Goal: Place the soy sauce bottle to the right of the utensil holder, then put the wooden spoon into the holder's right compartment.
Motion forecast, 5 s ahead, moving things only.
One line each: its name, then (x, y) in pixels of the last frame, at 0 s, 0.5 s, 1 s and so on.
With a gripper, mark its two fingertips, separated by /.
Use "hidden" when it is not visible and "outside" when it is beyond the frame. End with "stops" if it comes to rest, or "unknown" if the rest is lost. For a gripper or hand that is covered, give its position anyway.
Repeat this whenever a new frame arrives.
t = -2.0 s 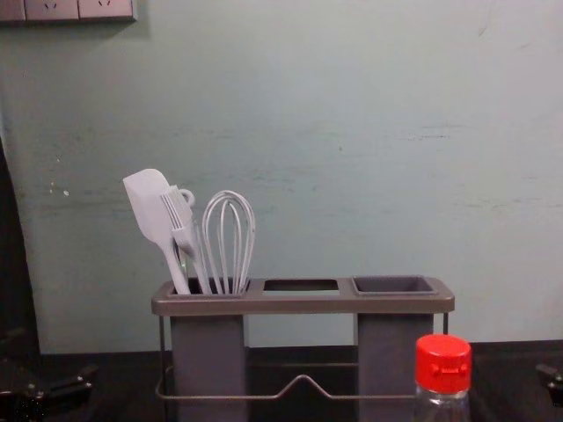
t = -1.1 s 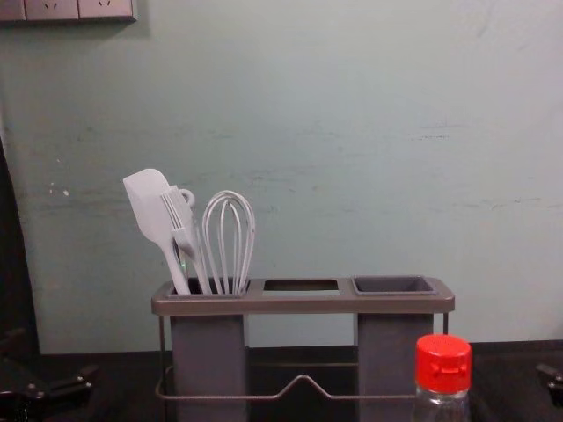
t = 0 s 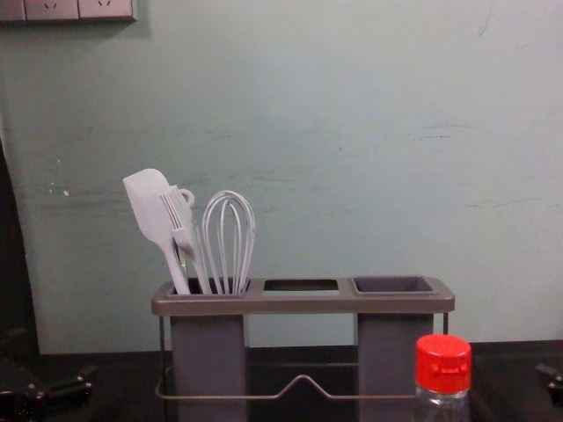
robot's right gripper: (545, 375)/outside (552, 337)/outside outside outside outside outside/(511, 358) (428, 402)/(459, 342) (402, 398)/(437, 338) (401, 398)/(437, 339) (405, 387)/(431, 344) (413, 376)/(427, 353)

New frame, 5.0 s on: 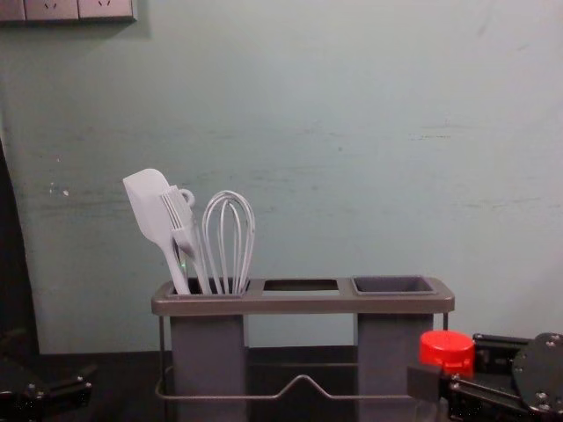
soy sauce bottle with red cap: (445, 382) (476, 374) (558, 410) hidden (545, 349) (524, 349) (505, 352) (496, 350) (495, 355) stops
robot's right gripper: (413, 376)/(427, 353) (437, 362)/(451, 338) (561, 336)/outside outside (537, 284)/(554, 271) (503, 282)/(521, 271) (482, 289)/(499, 278) (472, 286)/(490, 275) (468, 287)/(493, 272) (460, 292)/(503, 267) (480, 250)/(528, 222)

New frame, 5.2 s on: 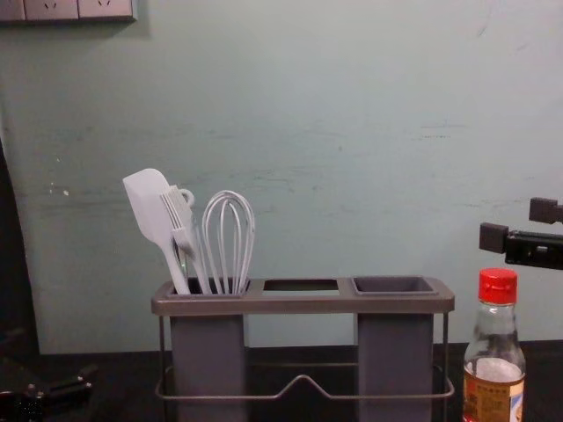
robot's right gripper: (484, 238)/(532, 210) (473, 257)/(515, 218) (397, 356)/(431, 289) outside/(388, 417) outside outside outside outside outside outside outside

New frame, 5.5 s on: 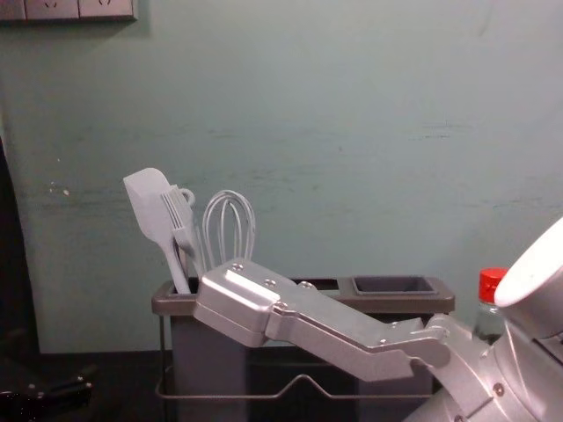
wooden spoon: hidden hidden hidden hidden hidden (291, 328) (304, 270) (316, 211) (329, 161) (331, 146) (323, 162)
robot's right gripper: outside outside outside outside outside/(270, 372) (238, 315)/(300, 251) (251, 224)/(308, 166) (242, 176)/(295, 126) (257, 114)/(307, 76) (277, 113)/(323, 82) (265, 127)/(309, 98)

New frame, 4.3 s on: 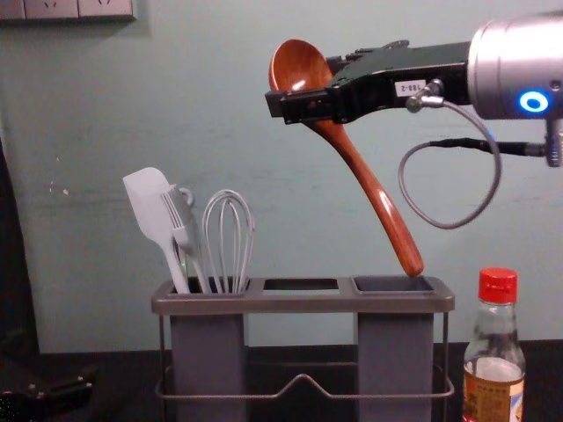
wooden spoon: (336, 139) (324, 156) (323, 172) (342, 178) (362, 183) (381, 188) (387, 220) (387, 258) (382, 264) (365, 267) (361, 268)
robot's right gripper: (275, 104)/(323, 71) (269, 124)/(313, 95) (268, 139)/(312, 110) (286, 154)/(330, 123) (312, 153)/(357, 121) (348, 163)/(393, 131) (359, 196)/(405, 166) (358, 236)/(403, 205) (358, 240)/(403, 209) (354, 243)/(408, 206) (356, 247)/(412, 208)

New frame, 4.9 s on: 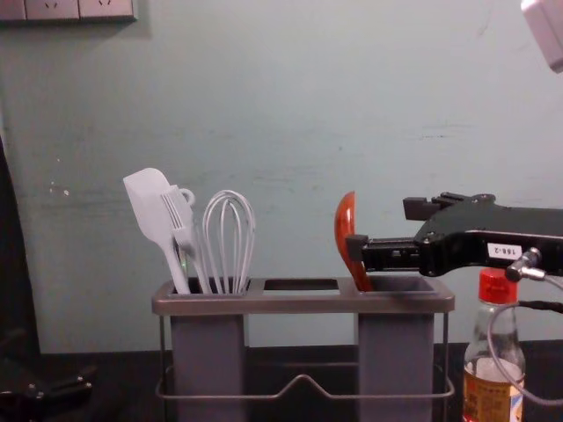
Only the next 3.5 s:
robot's right gripper: (353, 247)/(407, 208) (414, 260)/(479, 219) (508, 338)/outside (536, 411)/outside outside stops

